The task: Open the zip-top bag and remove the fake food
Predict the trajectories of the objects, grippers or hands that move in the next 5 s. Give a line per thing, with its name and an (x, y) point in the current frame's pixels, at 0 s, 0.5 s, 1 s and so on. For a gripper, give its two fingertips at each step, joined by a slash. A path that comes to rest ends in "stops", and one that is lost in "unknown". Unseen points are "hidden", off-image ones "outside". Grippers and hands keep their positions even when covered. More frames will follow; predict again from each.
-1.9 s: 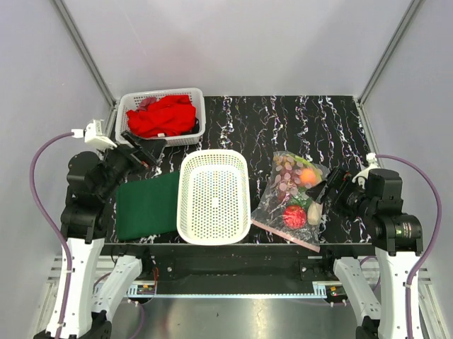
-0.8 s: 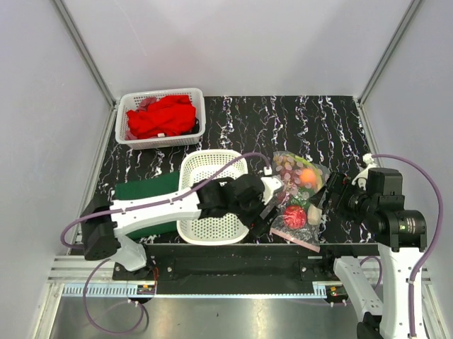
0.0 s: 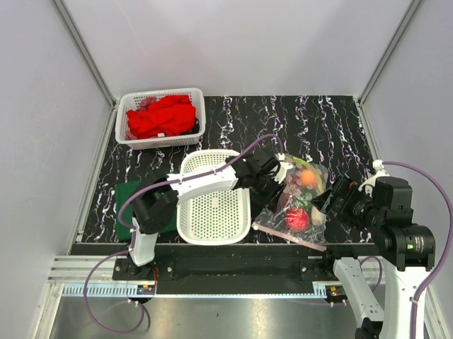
clear zip-top bag: (294, 201) (300, 194) (299, 188) (299, 184) (296, 185) (295, 187) (296, 190) (297, 190) stops
red fake apple: (297, 219) (303, 217) (318, 198) (327, 189) (325, 190) (324, 190) (326, 189) (323, 188) (321, 186) (319, 185) (317, 190)
fake celery stalk: (315, 189) (317, 191) hidden hidden hidden hidden hidden hidden hidden (306, 198) (303, 202)
green fake bell pepper: (302, 201) (308, 198) hidden hidden hidden hidden (314, 195) (311, 194) (308, 192) (306, 193) (303, 199)
purple fake grapes: (289, 183) (298, 174) (298, 182) (297, 187) (297, 189) (297, 191) (297, 191) (295, 191) (293, 191) (289, 186) (288, 188)
purple fake onion: (285, 196) (295, 187) (290, 188) (285, 189) (284, 191) (285, 194) (288, 198) (286, 197) (285, 196) (283, 194) (281, 197)
robot's left gripper: (272, 207)/(276, 211) (292, 192)/(292, 192) (308, 171)/(308, 171) (308, 171)/(308, 171) (308, 171)/(308, 171) (302, 180)/(303, 178) (282, 175)/(294, 182) (282, 172)/(292, 195) (300, 176)/(300, 176) (298, 169)/(298, 169) (296, 171)/(296, 171)
robot's right gripper: (313, 201)/(336, 212) (306, 207)/(324, 225) (308, 202)/(317, 224) (321, 190)/(324, 212) (324, 185)/(324, 204) (328, 183)/(328, 184) (325, 177)/(325, 177) (317, 178)/(317, 178) (310, 169)/(317, 178) (308, 163)/(330, 164) (293, 159)/(301, 154)

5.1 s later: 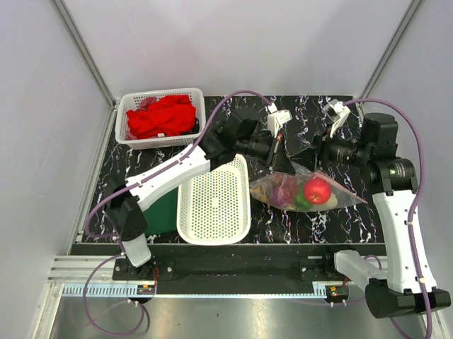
clear zip-top bag: (301, 189) (301, 191) (299, 189) (290, 181) (283, 174) (285, 174) (291, 178) (292, 179) (290, 176) stops
red fake apple: (317, 191) (316, 191) (314, 189) (302, 182) (292, 176) (292, 175) (302, 177) (302, 178) (300, 177) (291, 179) (290, 180)
fake celery stalk: (303, 203) (303, 205) (301, 204) (292, 200) (285, 197) (285, 199) (291, 200) (291, 200) (288, 199) (282, 200) (283, 202)
green fake bell pepper: (303, 200) (303, 201) (301, 200) (291, 193) (282, 187) (281, 187) (288, 188) (287, 189) (285, 188) (279, 190) (279, 192)
purple fake grapes: (287, 189) (287, 189) (285, 187) (277, 177) (271, 168) (273, 169) (278, 171) (279, 172) (276, 170) (275, 173) (276, 175)
purple fake onion: (280, 197) (280, 198) (279, 197) (271, 188) (265, 180) (267, 179) (270, 178) stops
robot's left gripper: (296, 171)/(296, 171) (295, 169)/(295, 169) (295, 167)/(295, 167) (288, 160)/(288, 160) (272, 131)/(272, 131) (279, 133)/(279, 133) (283, 146)/(283, 146) (282, 149)/(282, 149) (275, 140)/(286, 140) (279, 148)/(289, 149) (279, 151)/(289, 151)
robot's right gripper: (291, 160)/(298, 154) (290, 160)/(293, 157) (290, 155)/(291, 155) (298, 165)/(298, 165) (315, 179)/(315, 179) (308, 197)/(323, 195) (302, 157)/(326, 161) (302, 166)/(315, 167) (309, 165)/(309, 165) stops

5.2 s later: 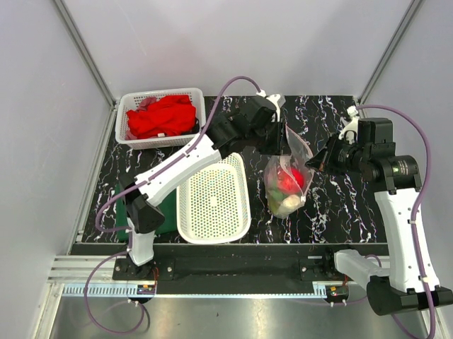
clear zip-top bag: (288, 177) (290, 178) (290, 180) (290, 181) (290, 183) (290, 186) (290, 188) (291, 188) (293, 185) stops
red fake apple: (290, 180) (295, 181) (294, 182) (293, 182) (293, 184) (293, 183) (296, 182) (296, 177) (286, 164) (239, 174) (233, 202)
fake celery stalk: (283, 202) (287, 203) (287, 204) (287, 206) (287, 206) (286, 206) (286, 207) (287, 208) stops
green fake bell pepper: (279, 192) (283, 193) (283, 194) (282, 196) (282, 196) (280, 197) (280, 198) (282, 197) (288, 194) stops
purple fake grapes: (276, 175) (278, 175) (282, 174) (279, 177) (279, 177) hidden hidden hidden (295, 179) stops
robot's left gripper: (286, 151)/(290, 152) (287, 162)/(287, 162) (268, 168)/(277, 170) (299, 153)/(303, 157) (296, 158)/(300, 163) (290, 168)/(302, 185) (290, 172)/(303, 193) (291, 174)/(300, 189) (282, 151)/(297, 165) (230, 173)/(247, 179) (223, 206)/(240, 211)
robot's right gripper: (307, 166)/(307, 166) (315, 165)/(315, 165) (314, 165)/(314, 165) (311, 166)/(311, 166) (311, 167)/(311, 167) (311, 167)/(311, 167) (311, 168)/(311, 168) (312, 171)/(312, 171) (316, 175)/(316, 175) stops

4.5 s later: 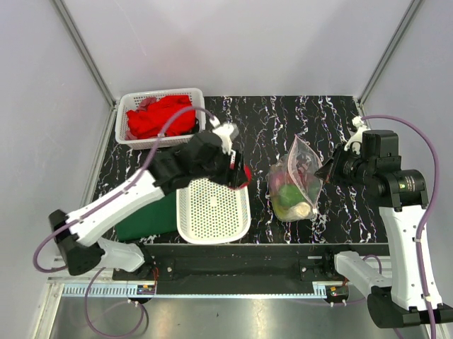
clear zip-top bag: (294, 184) (294, 184) (294, 184) (293, 186) (291, 191) (292, 194) stops
red fake apple: (238, 177) (233, 203) (227, 219) (223, 224) stops
fake celery stalk: (290, 210) (290, 210) (290, 210) (290, 212) (290, 214) (293, 214) (295, 213) (297, 214) (297, 216) (297, 216) (297, 209)
green fake bell pepper: (290, 196) (290, 196) (289, 196) (289, 197) (289, 198) (289, 202) stops
purple fake grapes: (296, 177) (296, 177) (296, 178) (296, 181) (295, 186) (296, 188) hidden hidden hidden hidden hidden
robot's left gripper: (230, 173)/(247, 179) (223, 206)/(240, 211) (218, 214)/(240, 224) (261, 168)/(275, 177) (300, 170)/(306, 175) (302, 185)/(305, 188) (297, 204)/(301, 211) (297, 199)/(306, 210) (298, 198)/(311, 211) (308, 211)/(312, 215) (303, 201)/(303, 202)

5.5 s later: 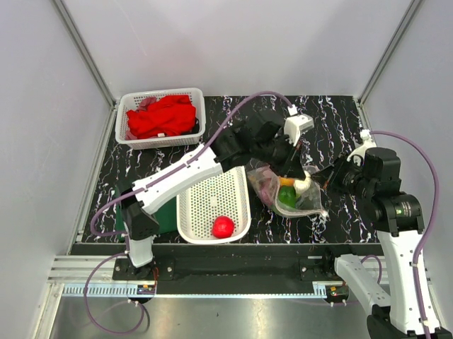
clear zip-top bag: (287, 191) (289, 192) (290, 189) (290, 187) (289, 184) (288, 185) (288, 186) (287, 189) (289, 192) (290, 196) (291, 200)
red fake apple: (223, 227) (223, 227) (223, 227) (223, 225) (222, 222) (232, 214) stops
fake celery stalk: (302, 188) (302, 175) (270, 142) (205, 154) (204, 180) (213, 191) stops
green fake bell pepper: (287, 197) (293, 198) (292, 198) (295, 195) (297, 190) (294, 192) (293, 194) (292, 197) (291, 202) (289, 206) (287, 211)
orange fake peach: (287, 183) (290, 184) (290, 184) (291, 183) (292, 182) (292, 185) (293, 187) (297, 191) hidden hidden hidden
purple fake onion: (268, 194) (273, 200) (274, 200) (275, 199) (276, 198) (275, 197) (274, 198) (274, 201) hidden hidden hidden
robot's left gripper: (304, 174)/(304, 174) (301, 161)/(301, 161) (249, 133)/(249, 134) (218, 160)/(219, 160) (214, 193)/(214, 193) (194, 185)/(212, 200) (282, 168)/(288, 173) (294, 176)/(297, 177) (293, 189)/(296, 191) (290, 194)/(303, 203) (283, 199)/(302, 211)
robot's right gripper: (312, 177)/(312, 177) (312, 177)/(312, 177) (317, 174)/(317, 174) (317, 168)/(317, 168) (317, 164)/(317, 164) (311, 166)/(311, 166) (303, 168)/(303, 168) (304, 166)/(304, 166) (304, 168)/(304, 168) (306, 173)/(306, 173) (308, 184)/(308, 184)

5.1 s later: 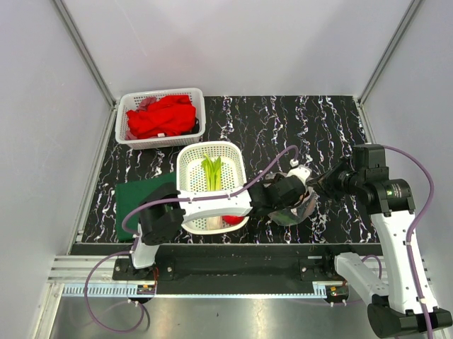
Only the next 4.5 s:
clear zip-top bag: (291, 201) (292, 198) (292, 200) (287, 202) (285, 201) (300, 190) (304, 186) stops
green fake bell pepper: (287, 211) (286, 211) (285, 205) (293, 185) (300, 167) (302, 155) (281, 148) (224, 166) (199, 185) (195, 188)
orange fake peach: hidden hidden (303, 203) (293, 218) (286, 229) (301, 218) (311, 217) stops
purple fake grapes: hidden hidden hidden hidden (278, 203) (301, 192) (304, 188) stops
purple fake onion: hidden hidden hidden hidden (269, 212) (293, 198) (298, 198) (297, 199) stops
robot's left gripper: (283, 199)/(302, 211) (286, 203)/(295, 209) (281, 194)/(292, 204) (290, 176)/(302, 187) (294, 153)/(308, 163) (295, 147)/(309, 156) (287, 143)/(300, 148) (212, 160)/(226, 163) (194, 177)/(208, 180) (187, 184)/(209, 188)
robot's right gripper: (308, 185)/(308, 185) (310, 188)/(310, 188) (313, 189)/(313, 189) (313, 188)/(313, 188) (310, 179)/(310, 179) (313, 167)/(313, 167) (320, 168)/(320, 168) (322, 168)/(322, 168) (322, 174)/(322, 174) (319, 176)/(319, 176)

